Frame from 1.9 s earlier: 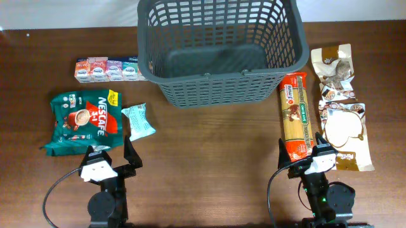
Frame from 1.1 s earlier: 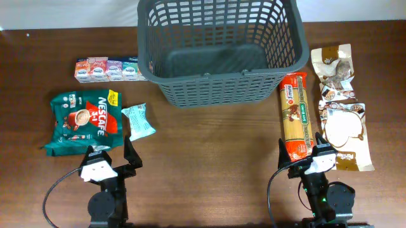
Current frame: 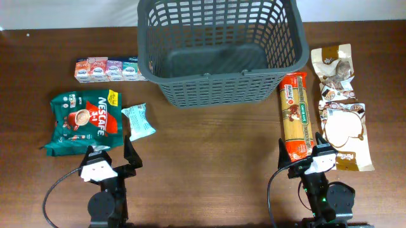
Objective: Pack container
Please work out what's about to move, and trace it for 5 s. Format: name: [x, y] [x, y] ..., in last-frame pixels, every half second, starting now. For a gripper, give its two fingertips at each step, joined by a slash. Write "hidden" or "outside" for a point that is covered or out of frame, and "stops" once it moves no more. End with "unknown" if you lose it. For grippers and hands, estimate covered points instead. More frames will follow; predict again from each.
robot's left gripper: [93, 146]/[125, 136] [93, 146]/[125, 136] [93, 146]/[125, 136] [104, 143]/[135, 138] [120, 148]/[150, 147] [92, 126]/[130, 124] [59, 108]/[98, 100] [65, 124]/[103, 117] [46, 132]/[78, 117] [45, 126]/[71, 116] [37, 116]/[67, 113]
robot's right gripper: [282, 139]/[315, 133] [282, 139]/[315, 133] [282, 139]/[315, 133] [278, 141]/[310, 133] [274, 147]/[305, 136] [302, 119]/[343, 111] [323, 111]/[363, 107] [323, 111]/[364, 108] [319, 111]/[358, 108] [311, 115]/[346, 111] [304, 122]/[336, 118]

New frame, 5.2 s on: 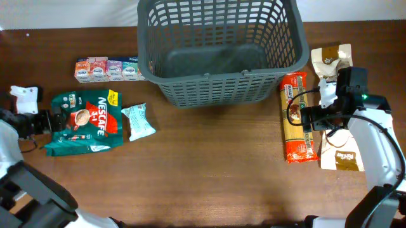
green Nescafe bag: [86, 122] [86, 122] [87, 122] [90, 116] [81, 103] [48, 65] [87, 26] [164, 22] [199, 32] [200, 42] [199, 56]
robot's left gripper: [42, 120]/[70, 115] [51, 125]/[76, 120] [64, 124]/[80, 120] [75, 116]/[78, 115] [62, 100]/[64, 98] [27, 58]/[29, 57] outside outside outside [186, 15]/[191, 28] outside/[185, 11]

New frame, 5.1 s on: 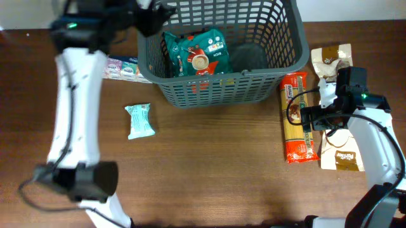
multicolour tissue multipack: [114, 67] [114, 67] [114, 67] [114, 67] [114, 67] [115, 69] [116, 70] [115, 72] [109, 55] [102, 33] [157, 14]
robot's left gripper: outside/[171, 8] [63, 28]/[85, 26] [81, 52]/[110, 41] [95, 71]/[109, 47] [101, 76]/[107, 50] [105, 80]/[111, 55] [110, 78]/[112, 64] [111, 72]/[111, 71] [96, 36]/[98, 34] [84, 1]/[88, 0] outside

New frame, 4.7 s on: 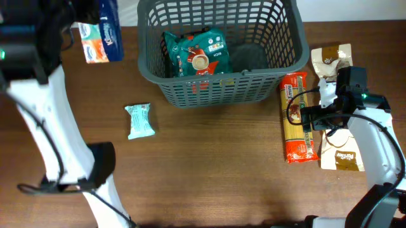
multicolour tissue multipack: [99, 24] [195, 8] [236, 4] [239, 9] [243, 50] [244, 60] stops
robot's left gripper: outside outside/[184, 4] [214, 8]/[215, 12] [216, 11]/[218, 26] outside outside [57, 53]/[96, 52] [90, 89]/[119, 81] [121, 121]/[144, 113] [127, 128]/[149, 120] [129, 125]/[148, 119]

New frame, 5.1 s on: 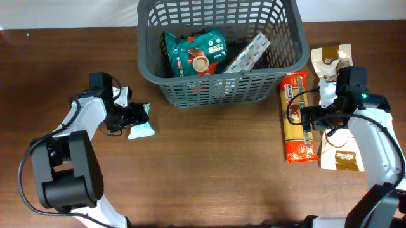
small light blue packet: [140, 122] [138, 122] [132, 114] [127, 106] [101, 60] [126, 19] [214, 27] [225, 41] [216, 56] [212, 62] [212, 62]
robot's left gripper: [129, 124]/[147, 118] [132, 123]/[147, 118] [138, 120]/[142, 119] [136, 116]/[137, 116] [99, 53]/[100, 53] [129, 8]/[131, 9] [214, 31]/[214, 33] [220, 37]/[222, 43] [210, 19]/[218, 35] outside [71, 40]/[96, 42]

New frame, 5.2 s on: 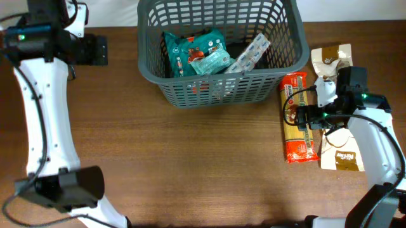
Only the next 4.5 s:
beige pouch with white contents: [346, 136] [346, 136] [346, 136] [346, 136] [346, 136] [346, 136] [346, 135] [346, 134] [343, 132] [348, 105]
robot's left gripper: [67, 52]/[104, 53] [77, 65]/[111, 65] stops
robot's right gripper: [295, 121]/[324, 118] [282, 116]/[308, 116] [315, 119]/[343, 132] [333, 125]/[362, 137] [320, 129]/[348, 140] [323, 125]/[352, 133] [319, 131]/[345, 137] [332, 130]/[338, 132] [335, 130]/[336, 130] [343, 100]/[343, 100]

